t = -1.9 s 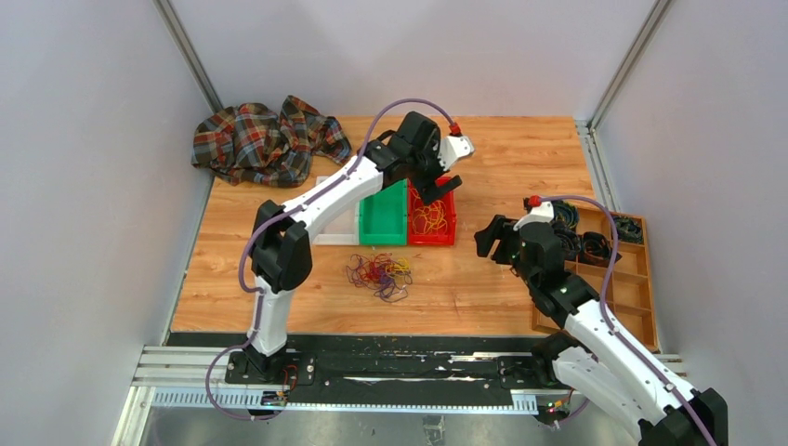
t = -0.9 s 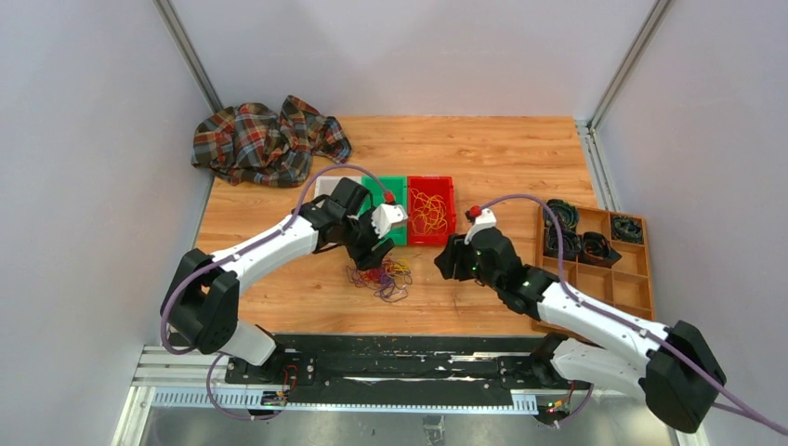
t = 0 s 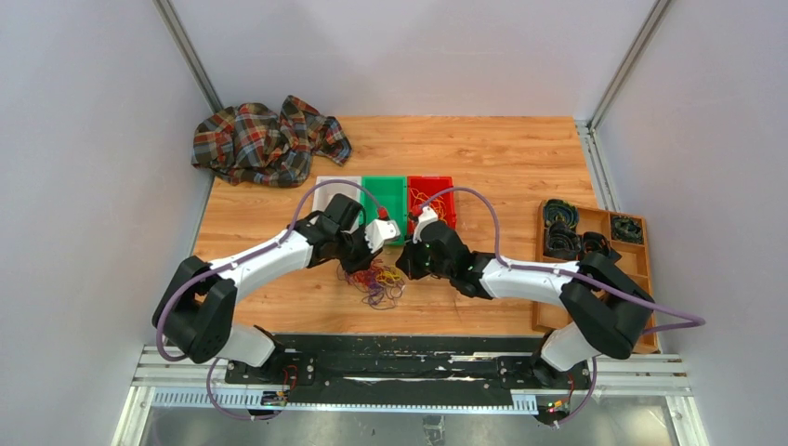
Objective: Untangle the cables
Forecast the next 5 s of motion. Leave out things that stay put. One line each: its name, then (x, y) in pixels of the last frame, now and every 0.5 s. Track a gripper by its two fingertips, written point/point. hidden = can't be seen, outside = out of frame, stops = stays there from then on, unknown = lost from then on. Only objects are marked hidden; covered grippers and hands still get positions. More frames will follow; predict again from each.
yellow cable: (388, 277) (385, 280) (382, 281) (380, 278) (394, 264) (460, 221) (500, 189) (470, 195) (439, 202) (428, 207) (427, 214)
red cable: (364, 276) (362, 279) (359, 281) (354, 280) (347, 280) stops
red cable: (364, 278) (363, 282) (360, 283) (354, 282) (347, 282) (341, 286) stops
purple cable: (377, 290) (374, 293) (371, 295) (367, 294) (360, 292) (354, 295) stops
robot's left gripper: (368, 265)/(369, 268) (365, 268)/(366, 269) (363, 270)/(363, 271) (360, 270)/(360, 271) (343, 267)/(343, 268) (333, 271)/(333, 272) (328, 271)/(328, 272) (338, 267)/(338, 268) (340, 263)/(343, 274) (340, 260)/(345, 281) (342, 261)/(347, 282)
robot's right gripper: (396, 264)/(397, 264) (402, 263)/(411, 259) (388, 279)/(399, 274) (388, 276)/(388, 276) (417, 261)/(417, 261) (476, 223)/(477, 223) (511, 181)/(512, 180) (479, 184)/(480, 184) (449, 184)/(450, 184) (435, 182)/(435, 182) (428, 194)/(433, 193)

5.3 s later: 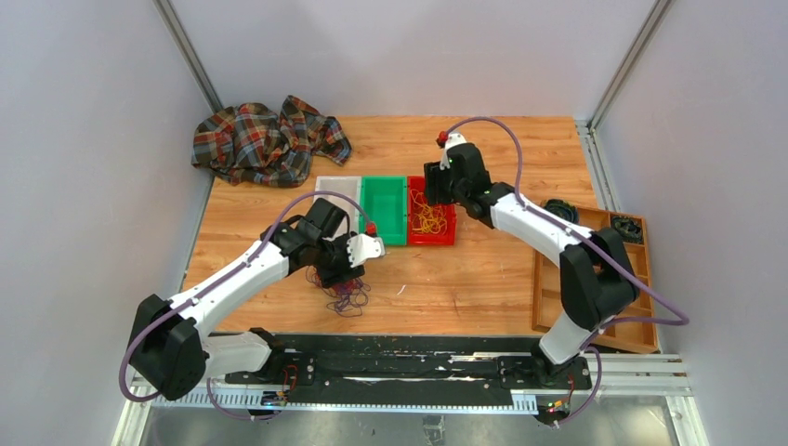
red cable: (342, 285) (342, 285) (346, 279) (346, 280) (343, 285) (342, 287) (349, 282) (353, 278) stops
red cable: (342, 287) (342, 287) (346, 281) (346, 282) (343, 287) (342, 289) (349, 284) (354, 280) stops
purple cable: (348, 298) (348, 298) (357, 293) (363, 294) (364, 298) (364, 297) (369, 288) stops
robot's left gripper: (342, 264)/(346, 282) (342, 271)/(344, 282) (348, 275)/(348, 275) (351, 271)/(351, 271) (355, 272)/(355, 272) (349, 276)/(349, 276) (347, 262)/(354, 279) (338, 271)/(345, 285) (334, 283)/(334, 284) (340, 271)/(340, 271) (342, 273)/(342, 274)
robot's right gripper: (426, 192)/(444, 188) (419, 219)/(442, 212) (400, 286)/(422, 273) (367, 281)/(388, 264) (372, 277)/(381, 270) (409, 278)/(410, 278) (391, 290)/(410, 279) (393, 294)/(397, 292) (404, 288)/(405, 288) (402, 289)/(415, 279) (363, 275)/(376, 258)

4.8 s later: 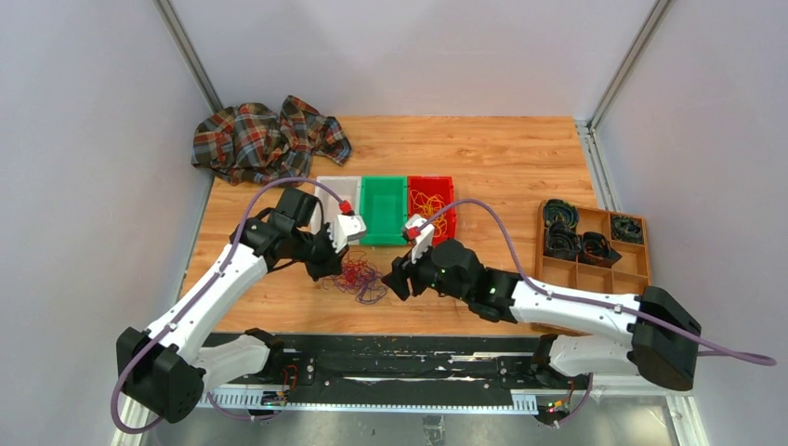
red cable: (352, 271) (346, 279) (341, 287) (338, 291) (350, 277) (363, 263) (363, 264) (363, 266) (362, 267) (357, 268) (352, 272)
red cable: (353, 274) (347, 282) (340, 290) (337, 294) (351, 279) (365, 264) (365, 266) (365, 268) (364, 271) (364, 275) (358, 279)
purple cable: (368, 286) (364, 286) (360, 287) (359, 286) (369, 281) (380, 276) (376, 280) (372, 284) (377, 288) (397, 288) (388, 287)
robot's left gripper: (342, 271)/(342, 272) (339, 273)/(339, 273) (333, 262)/(340, 282) (332, 257)/(343, 280) (329, 275)/(335, 286) (359, 254)/(359, 254) (360, 263)/(360, 263) (360, 267)/(360, 267) (351, 261)/(351, 261) (327, 250)/(327, 250) (337, 258)/(337, 258)
robot's right gripper: (382, 279)/(396, 265) (352, 268)/(363, 252) (354, 258)/(355, 257) (364, 262)/(368, 256) (388, 267)/(400, 257) (393, 267)/(402, 260) (385, 270)/(400, 255) (365, 275)/(379, 259) (389, 276)/(390, 275) (421, 281)/(422, 280) (406, 267)/(418, 258)

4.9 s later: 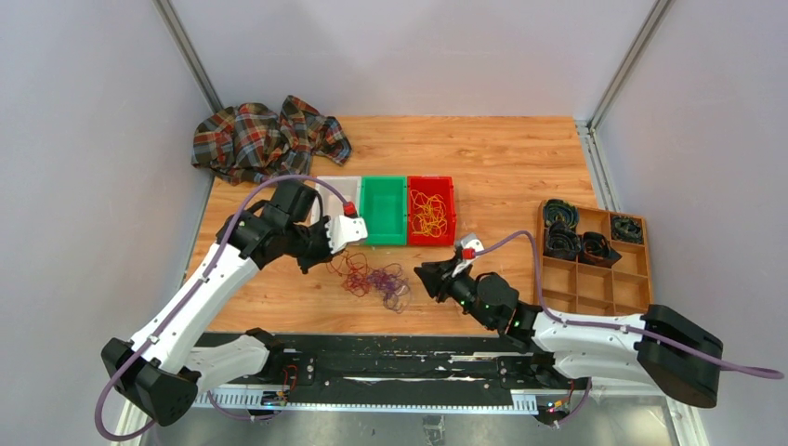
red cable: (352, 271) (353, 273) (353, 275) (364, 271) (370, 270) (368, 272) (362, 269) (361, 269) (363, 263) (349, 242) (335, 220)
red cable: (358, 278) (358, 279) (357, 280) (365, 276) (372, 274) (371, 276) (367, 274) (366, 279) (363, 283) (340, 276) (318, 268)
purple cable: (390, 286) (383, 289) (376, 293) (386, 286) (388, 289) (385, 290) (383, 287) (383, 281) (372, 275) (348, 271) (325, 267)
robot's left gripper: (332, 259)/(332, 260) (342, 260)/(342, 261) (344, 260)/(344, 261) (339, 249)/(344, 268) (355, 250)/(360, 282) (366, 254)/(367, 254) (369, 247)/(369, 247) (371, 243)/(371, 243) (359, 234)/(359, 234) (339, 190)/(339, 190) (337, 179)/(337, 179)
robot's right gripper: (415, 268)/(420, 264) (378, 273)/(393, 257) (355, 257)/(361, 249) (376, 245)/(377, 244) (374, 244)/(375, 244) (372, 245)/(373, 244) (366, 248)/(380, 236) (360, 242)/(375, 231) (372, 251)/(387, 241) (396, 269)/(412, 260) (378, 250)/(402, 233)

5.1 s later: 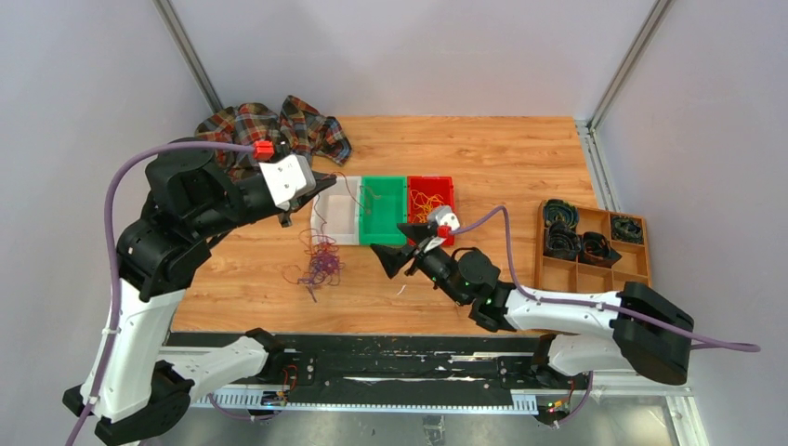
red cable: (334, 218) (339, 212) (344, 205) (347, 186) (350, 164) (349, 181) (348, 191) (347, 196) (344, 201) (341, 207) (340, 213)
red cable: (315, 267) (326, 277) (336, 286) (339, 287) (344, 284) stops
purple cable: (323, 266) (336, 259) (348, 252) (359, 261) (376, 269) stops
robot's left gripper: (338, 180)/(338, 180) (342, 183)/(342, 183) (342, 175)/(342, 175) (326, 142)/(326, 142) (305, 108)/(305, 108) (334, 141)/(334, 141) (340, 151)/(340, 151) (341, 152)/(341, 152) (331, 175)/(331, 175) (331, 191)/(331, 191) (334, 196)/(335, 199)
robot's right gripper: (371, 245)/(394, 226) (335, 247)/(352, 223) (338, 248)/(353, 232) (356, 268)/(370, 254) (377, 279)/(391, 267) (402, 274)/(418, 261) (431, 284)/(453, 269) (442, 280)/(466, 267) (441, 279)/(464, 265) (437, 278)/(462, 264) (435, 274)/(461, 259)

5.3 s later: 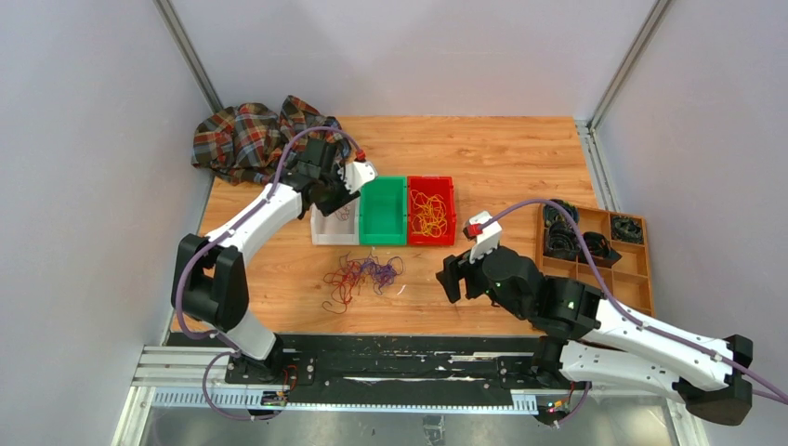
robot's left gripper: (330, 193)/(337, 206) (325, 187)/(337, 210) (328, 190)/(342, 222) (295, 151)/(322, 178) (281, 146)/(312, 170) (292, 171)/(319, 197) (298, 185)/(321, 212) (302, 187)/(323, 215) (321, 200)/(336, 224) (323, 215)/(333, 228) (338, 215)/(338, 215)
robot's right gripper: (438, 274)/(464, 258) (441, 269)/(468, 253) (436, 272)/(467, 255) (411, 253)/(443, 236) (417, 239)/(450, 229) (380, 265)/(409, 248) (372, 283)/(398, 265) (383, 294)/(407, 277) (403, 299)/(427, 285) (414, 283)/(437, 273) (427, 276)/(444, 270)

